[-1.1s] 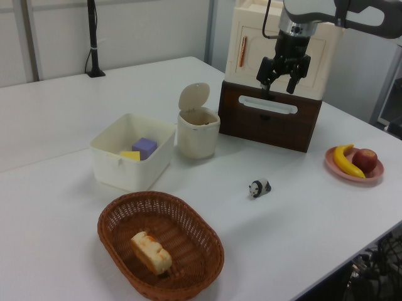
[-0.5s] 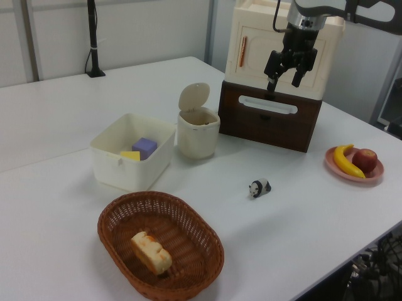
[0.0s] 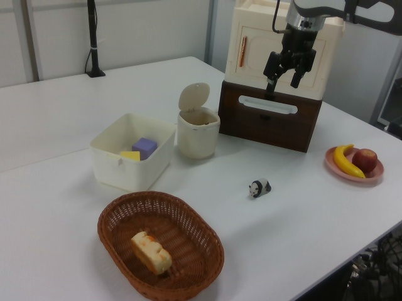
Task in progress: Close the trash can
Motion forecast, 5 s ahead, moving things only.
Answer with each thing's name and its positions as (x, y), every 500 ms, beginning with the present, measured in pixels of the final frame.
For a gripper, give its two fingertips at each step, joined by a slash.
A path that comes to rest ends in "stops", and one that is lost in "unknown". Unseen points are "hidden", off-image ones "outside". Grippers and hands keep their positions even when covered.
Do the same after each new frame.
gripper: (293, 87)/(270, 92) (267, 84)/(258, 86) (247, 73)/(246, 73) (228, 65)/(228, 65) (217, 61)/(217, 61) (210, 71)/(210, 71) (209, 72)/(209, 72) (206, 77)/(206, 77) (205, 80)/(205, 80) stops

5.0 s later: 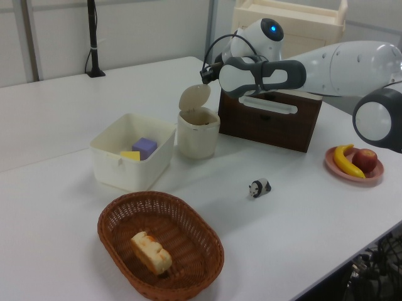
white trash can lid: (195, 98) (195, 99) (197, 103) (198, 108) (198, 111) (199, 115) stops
gripper: (205, 82)/(205, 82) (204, 84)/(203, 84) (206, 92)/(205, 92) (210, 102)/(209, 102) (211, 108)/(211, 108) (211, 117)/(211, 117) (211, 118)/(211, 118) (211, 118)/(211, 118) (218, 96)/(216, 97) (251, 97)/(237, 101) (292, 91)/(268, 96)

